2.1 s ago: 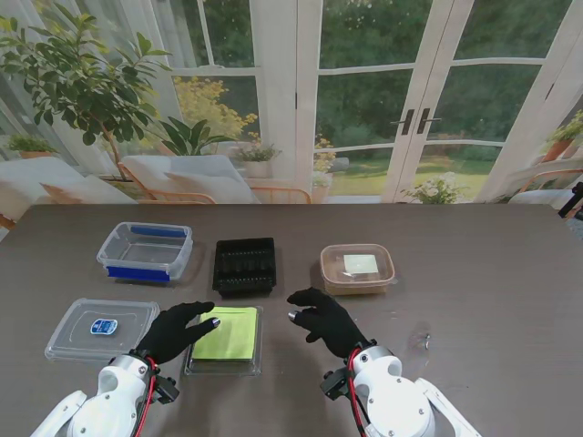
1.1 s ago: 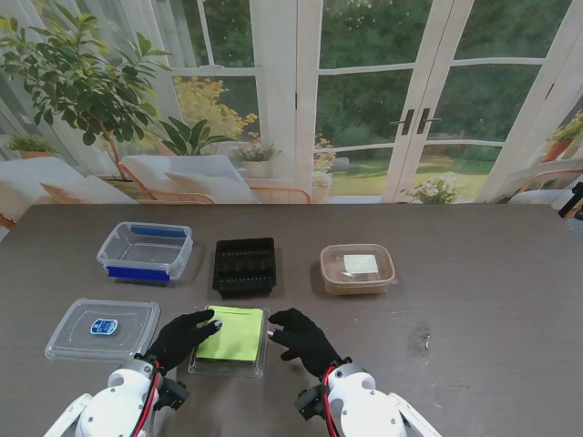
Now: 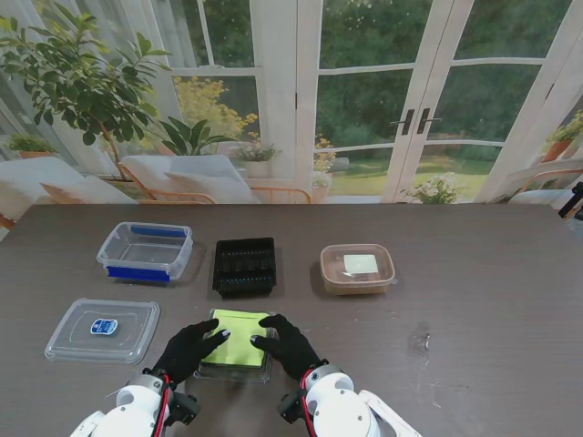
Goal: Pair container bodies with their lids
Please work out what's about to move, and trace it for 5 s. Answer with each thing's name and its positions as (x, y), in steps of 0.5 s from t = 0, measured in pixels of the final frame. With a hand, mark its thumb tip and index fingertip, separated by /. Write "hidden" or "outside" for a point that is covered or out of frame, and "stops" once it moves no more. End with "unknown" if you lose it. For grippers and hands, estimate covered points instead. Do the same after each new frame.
clear lid with green label: (235, 344) (234, 344) (232, 342) (231, 344) (233, 344) (235, 346) (238, 348) (242, 346) (243, 347) (246, 346) (248, 345)
left hand: (229, 332)/(218, 321) (228, 330)/(218, 323) (227, 330)/(218, 325) (227, 334)/(217, 328) (228, 334)/(220, 330) (228, 337)/(224, 332) (230, 339)/(227, 334) (232, 337)/(230, 332) stops

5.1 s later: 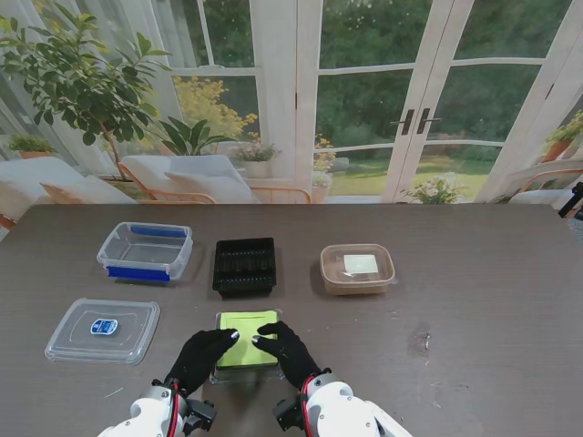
clear lid with green label: (249, 345) (254, 346) (253, 340) (250, 324) (247, 307) (243, 291) (240, 277) (238, 264) (237, 258) (241, 258) (244, 258)
left hand: (238, 334)/(234, 330) (243, 334)/(241, 330) (242, 328)/(240, 323) (238, 311)/(237, 306) (233, 291)/(232, 288) (229, 272)/(225, 271) (225, 257)/(221, 259) (222, 244)/(219, 249) (223, 237)/(220, 244) (227, 237)/(223, 246) (229, 238)/(225, 246)
right hand: (253, 339)/(258, 330) (255, 340)/(259, 330) (254, 334)/(257, 324) (251, 321)/(255, 311) (245, 302)/(251, 293) (239, 283)/(245, 277) (235, 263)/(241, 261) (232, 247)/(239, 249) (233, 239)/(239, 242) (237, 237)/(242, 241) (239, 236)/(245, 240)

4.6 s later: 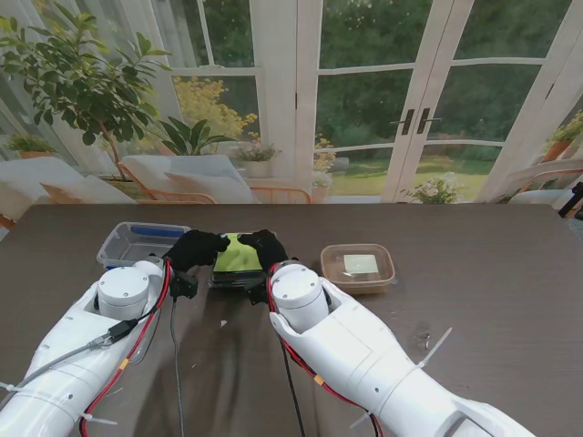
left hand: (228, 238)/(224, 246) (230, 238)/(225, 246) (228, 239)/(224, 248) (228, 240)/(223, 249) (228, 241)/(223, 249) (227, 242)/(222, 249) (225, 242)/(220, 249) (223, 241)/(218, 247) (221, 241)/(215, 245) (217, 242)/(212, 244) (217, 245)/(211, 244)
right hand: (238, 237)/(243, 240) (240, 236)/(245, 239) (241, 238)/(247, 241) (242, 237)/(247, 241) (243, 237)/(249, 239) (245, 237)/(250, 239) (245, 237)/(251, 238) (247, 233)/(253, 234) (252, 228)/(257, 230) (257, 232)/(263, 232) (260, 237)/(265, 235)

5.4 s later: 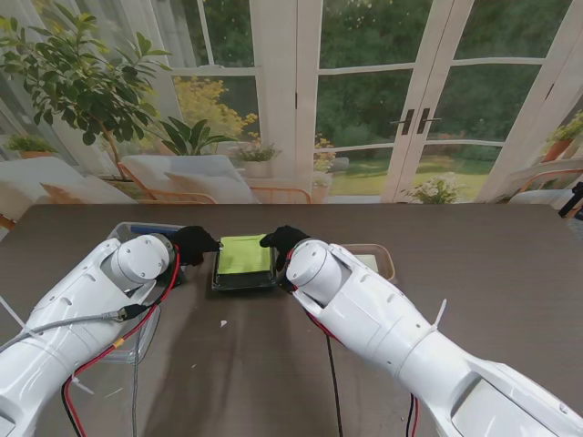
right hand: (260, 243)/(266, 240) (261, 250)/(268, 245) (260, 255)/(267, 249) (260, 255)/(267, 249) (261, 254)/(268, 249) (264, 253)/(271, 249) (265, 251)/(271, 248) (264, 248)/(270, 259) (265, 256)/(271, 268) (265, 262)/(271, 274) (265, 269)/(271, 281)

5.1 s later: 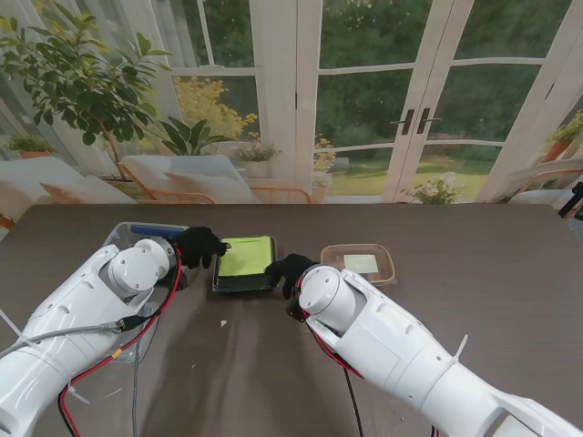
left hand: (230, 246)/(223, 252) (231, 245)/(223, 252) (232, 244)/(224, 251) (233, 245)/(225, 251) (233, 246)/(225, 253) (233, 249)/(226, 255) (232, 249)/(226, 255) (232, 249)/(225, 256) (229, 253)/(221, 257) (226, 257)/(216, 259) (230, 262)/(219, 262)
right hand: (265, 270)/(271, 283) (260, 264)/(266, 276) (249, 259)/(256, 269) (246, 258)/(252, 266) (245, 257)/(251, 265) (249, 257)/(253, 266) (250, 257)/(254, 265) (250, 257)/(254, 265) (254, 256)/(261, 265) (258, 255)/(270, 265) (265, 253)/(278, 263)

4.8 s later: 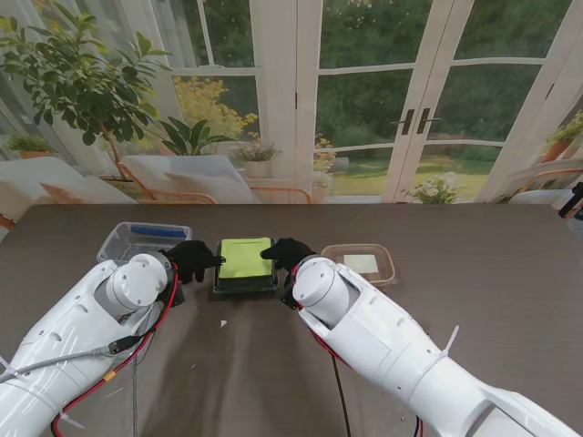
clear lid with green label: (246, 265) (246, 265) (247, 264) (247, 264) (247, 263) (247, 262) (250, 256) (254, 250) stops
black plastic tray: (246, 269) (246, 269) (247, 269) (247, 268) (247, 267) (248, 266) (251, 260) (254, 255) stops
left hand: (225, 259)/(213, 259) (237, 265)/(226, 266) (250, 270)/(240, 272) (259, 276)/(250, 277) (265, 283)/(256, 279) (271, 290)/(262, 282) (272, 283)/(264, 276) (271, 278)/(263, 270) (275, 272)/(268, 268) (252, 273)/(248, 264) (221, 276)/(222, 260)
right hand: (261, 254)/(274, 265) (271, 251)/(283, 261) (282, 247)/(292, 257) (291, 253)/(298, 258) (299, 266)/(303, 262) (307, 279)/(308, 266) (310, 280)/(311, 269) (309, 282)/(310, 270) (308, 282)/(309, 271) (307, 285)/(307, 274) (305, 289)/(305, 277)

